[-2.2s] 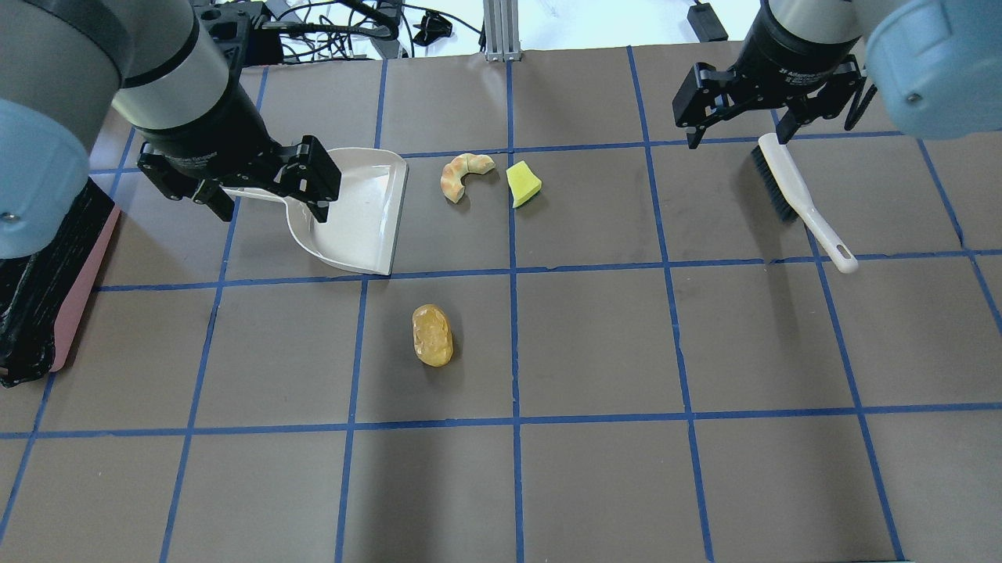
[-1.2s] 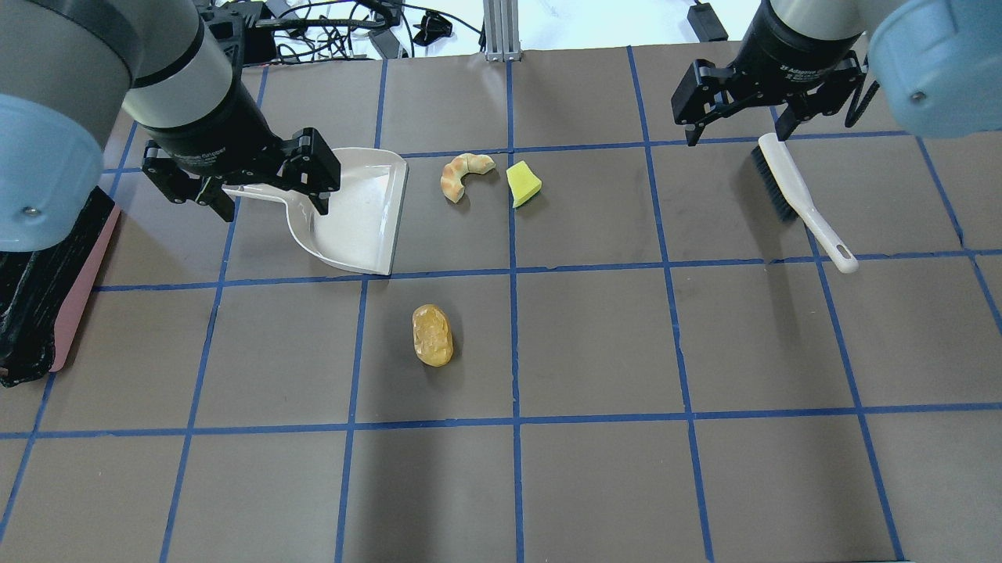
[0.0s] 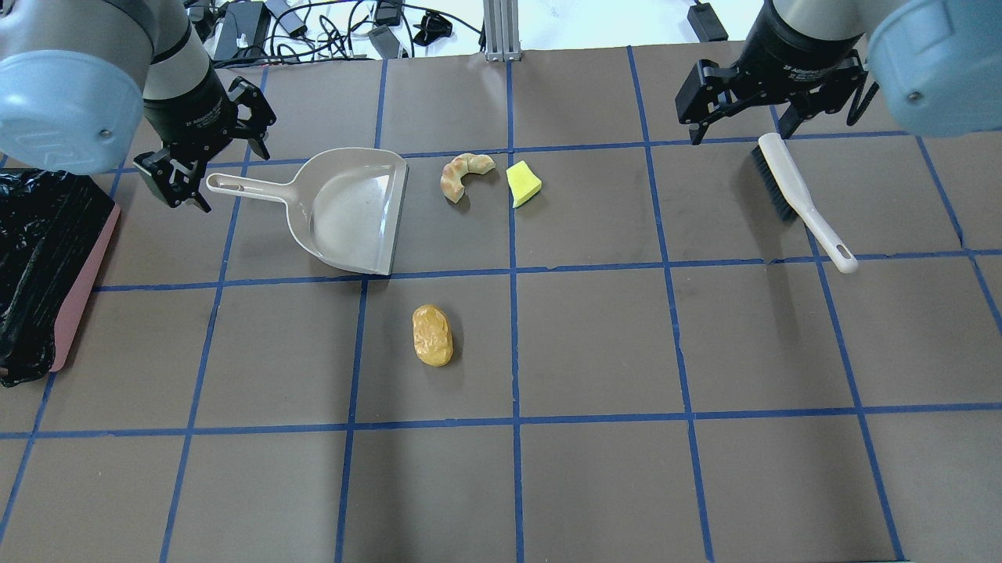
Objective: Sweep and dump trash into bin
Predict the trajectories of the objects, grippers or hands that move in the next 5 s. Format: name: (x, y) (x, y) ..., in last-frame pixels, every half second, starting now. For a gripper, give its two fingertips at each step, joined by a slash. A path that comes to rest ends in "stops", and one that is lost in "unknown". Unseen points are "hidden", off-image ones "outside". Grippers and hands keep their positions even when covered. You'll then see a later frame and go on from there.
beige dustpan: (335, 206) (335, 206) (335, 206) (335, 206) (335, 206) (335, 206) (335, 206) (335, 207) (332, 203) (329, 187) (335, 179)
robot's left gripper: (208, 207)/(262, 159) (225, 177)/(265, 131) (239, 187)/(271, 142) (224, 193)/(245, 150) (239, 193)/(254, 155) (251, 198)/(265, 164) (256, 200)/(268, 169) (252, 206)/(262, 181) (250, 199)/(255, 184) (242, 183)/(246, 168) (253, 185)/(256, 170)
robot's right gripper: (697, 137)/(779, 132) (775, 147)/(850, 134) (805, 173)/(874, 158) (823, 219)/(884, 203) (821, 239)/(879, 227) (809, 254)/(865, 245) (813, 257)/(864, 246) (810, 248)/(862, 237) (812, 250)/(852, 241) (816, 250)/(845, 244) (819, 249)/(840, 245)

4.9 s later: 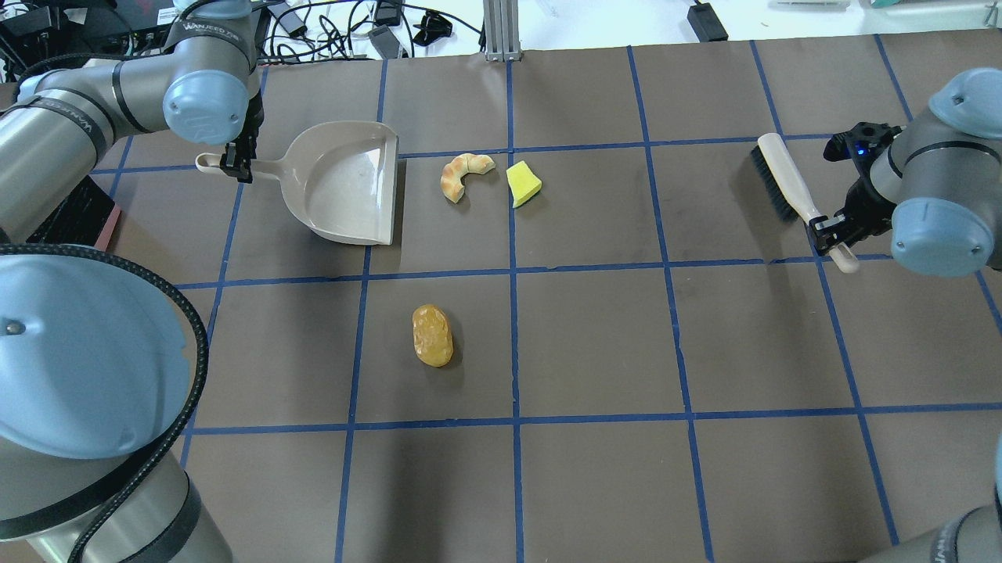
beige dustpan: (329, 180) (350, 176) (371, 171) (386, 173) (399, 179) (405, 183) (409, 186) (414, 185) (427, 187) stops
white hand brush with black bristles: (797, 195) (793, 182) (788, 169) (751, 147) (660, 160) (592, 185) (535, 207) (488, 219) (466, 221) (486, 212) (524, 200)
curved croissant: (463, 174) (463, 174) (463, 174) (466, 174) (476, 174) (481, 175) (473, 179) (441, 183) (423, 186) stops
yellow sponge piece: (523, 185) (523, 185) (523, 185) (523, 185) (523, 185) (523, 185) (500, 189) (458, 194) (440, 199) (434, 199) (430, 197)
robot's left gripper: (246, 182)/(249, 167) (275, 188)/(277, 173) (293, 177)/(295, 162) (305, 179)/(307, 164) (320, 184)/(322, 169) (327, 188)/(329, 173) (329, 189)/(331, 175) (333, 188)/(334, 173) (348, 186)/(350, 172) (371, 182)/(375, 167) (356, 180)/(361, 165)
robot's right gripper: (818, 249)/(841, 244) (821, 248)/(837, 245) (814, 231)/(831, 228) (769, 204)/(786, 201) (667, 214)/(684, 212) (595, 235)/(611, 235) (533, 257)/(548, 256) (483, 270)/(499, 270) (448, 272)/(464, 274) (488, 266)/(504, 266) (536, 253)/(553, 251)

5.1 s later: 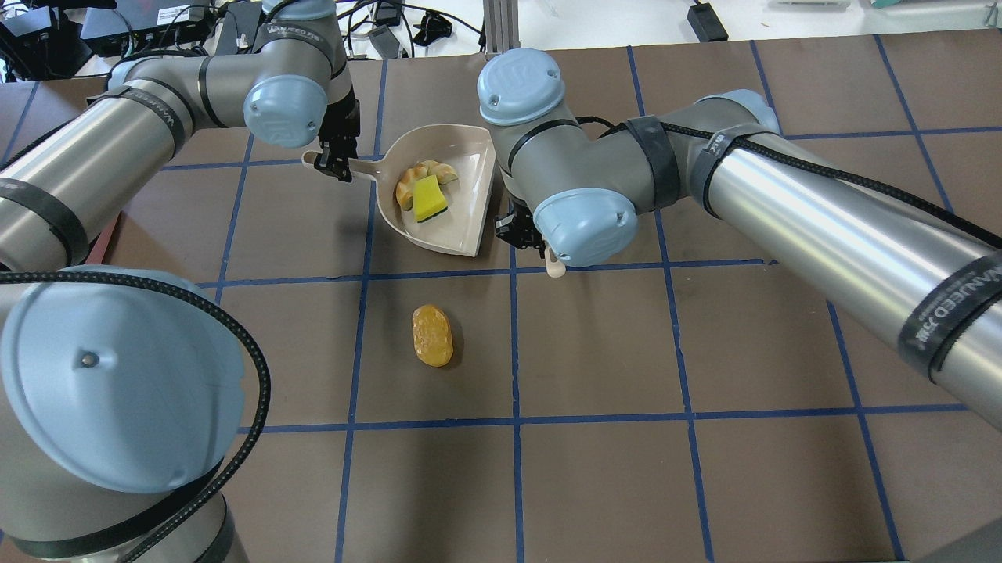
beige dustpan: (424, 185) (366, 187) (329, 224) (324, 280) (333, 314) (320, 327) (327, 323) (345, 322) (360, 318) (377, 313) (407, 300)
white hand brush with black bristles: (534, 197) (558, 223) (573, 257) (566, 306) (536, 338) (498, 344) (476, 338) (468, 348) (441, 350) (416, 347) (440, 334)
curved croissant: (421, 181) (363, 184) (326, 219) (321, 273) (329, 305) (313, 317) (317, 316) (336, 315) hidden hidden hidden
yellow sponge piece: (429, 197) (370, 201) (335, 236) (333, 289) (342, 322) (328, 334) (336, 332) (357, 330) hidden hidden hidden
golden oval bread roll: (432, 335) (432, 335) (432, 335) (432, 335) (432, 335) (432, 335) (432, 335) (433, 333) (422, 307) (411, 277) (431, 263)
robot's left gripper: (344, 180)/(350, 165) (282, 180)/(288, 165) (238, 214)/(246, 198) (239, 278)/(246, 262) (251, 329)/(257, 311) (224, 333)/(229, 314) (228, 331)/(233, 312) (256, 337)/(258, 318) (272, 326)/(274, 307) (286, 326)/(288, 307) (320, 296)/(324, 277)
robot's right gripper: (545, 254)/(562, 251) (567, 282)/(584, 279) (577, 310)/(596, 309) (562, 368)/(582, 369) (527, 407)/(546, 409) (483, 402)/(502, 406) (461, 394)/(479, 397) (454, 404)/(472, 408) (417, 408)/(435, 414) (396, 404)/(414, 408) (438, 395)/(457, 396)

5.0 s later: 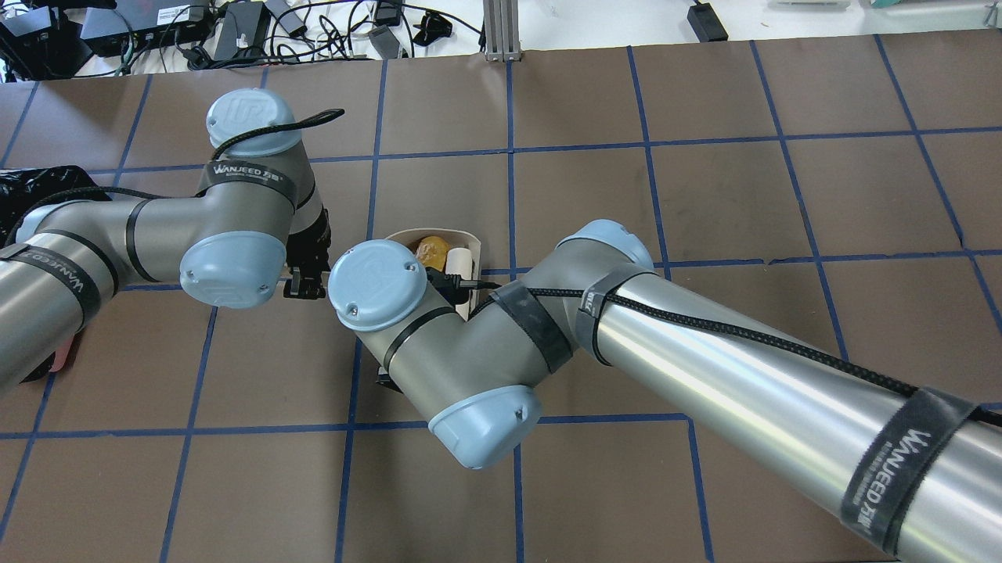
beige dustpan: (407, 300) (418, 292) (405, 284) (364, 247) (291, 228) (211, 221) (126, 215) (56, 205) (29, 201) (4, 197) (3, 195)
white hand brush with black bristles: (440, 335) (455, 322) (483, 302) (526, 276) (625, 219) (726, 169) (778, 160) (797, 173) (796, 181) stops
curved croissant: hidden hidden (395, 294) (353, 258) (279, 241) (198, 235) (111, 230) (48, 224) hidden hidden hidden
yellow sponge piece: hidden hidden hidden (382, 260) (308, 243) (226, 236) (139, 230) (78, 221) hidden hidden hidden
golden oval bread roll: (431, 263) (435, 255) hidden (389, 212) (317, 194) (237, 188) (153, 181) (92, 170) hidden hidden hidden
robot's left gripper: (320, 296)/(324, 277) (332, 286)/(338, 268) (330, 284)/(336, 266) (279, 242)/(285, 224) (207, 226)/(214, 208) (122, 216)/(131, 198) (27, 209)/(39, 191) outside outside outside outside
robot's right gripper: (438, 396)/(456, 396) (479, 383)/(498, 380) (499, 361)/(519, 357) (521, 349)/(542, 346) (625, 282)/(646, 280) (743, 223)/(764, 221) (795, 218)/(815, 215) (813, 229)/(832, 229) (807, 239)/(825, 238) stops

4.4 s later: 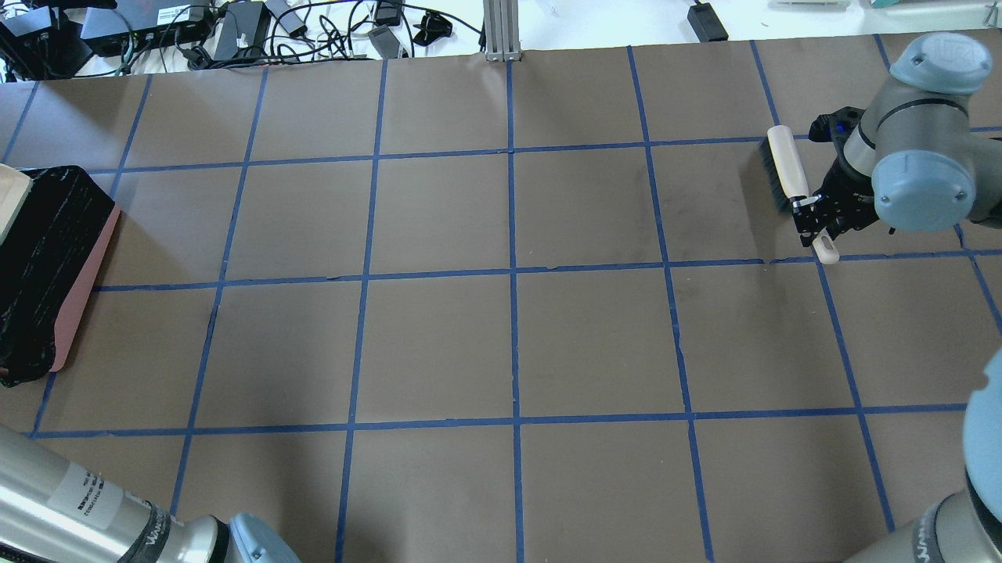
beige dustpan: (5, 197) (3, 195) (2, 194) hidden hidden hidden hidden (7, 170) (72, 158) (136, 146) (200, 135)
golden oval bread roll: hidden hidden hidden hidden (17, 225) (52, 222) stops
robot's left gripper: outside outside outside outside outside outside outside outside outside (17, 121)/(30, 105) (107, 129)/(116, 114)
robot's right gripper: (805, 241)/(823, 241) (806, 241)/(823, 241) (803, 241)/(825, 240) (797, 238)/(835, 237) (802, 217)/(865, 215) (827, 179)/(898, 176) (800, 148)/(880, 145) (740, 158)/(824, 159) (692, 171)/(777, 174) stops

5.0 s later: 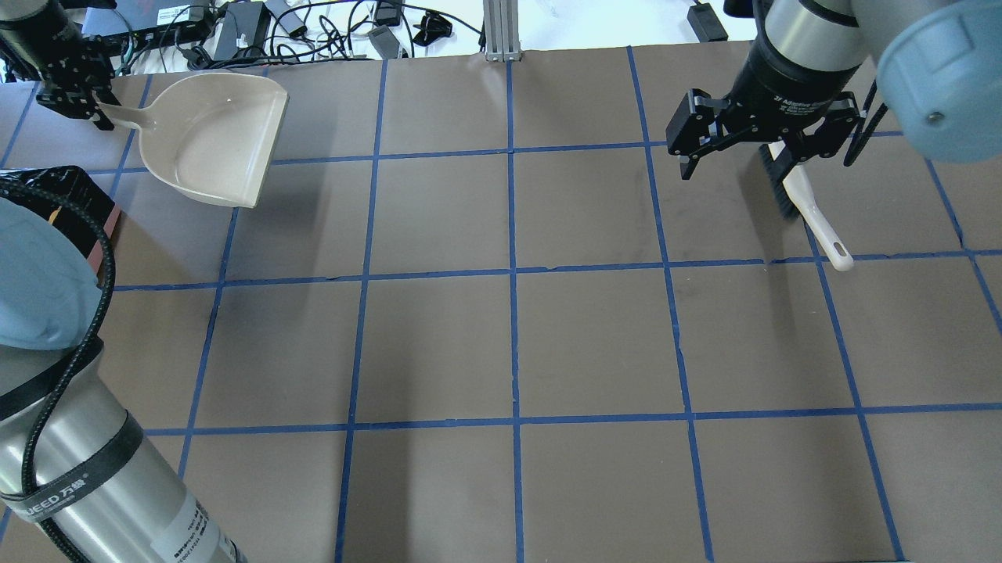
beige dustpan: (199, 135) (248, 155) (298, 175) (323, 186) (324, 190) stops
robot's left gripper: (106, 129)/(114, 114) (180, 137)/(185, 123) (234, 161)/(240, 148) (239, 181)/(245, 168) (241, 187)/(246, 174) (246, 191)/(250, 178) (244, 197)/(252, 175) (228, 191)/(241, 154) (181, 134)/(203, 88) (161, 99)/(199, 55) (181, 74)/(233, 33)

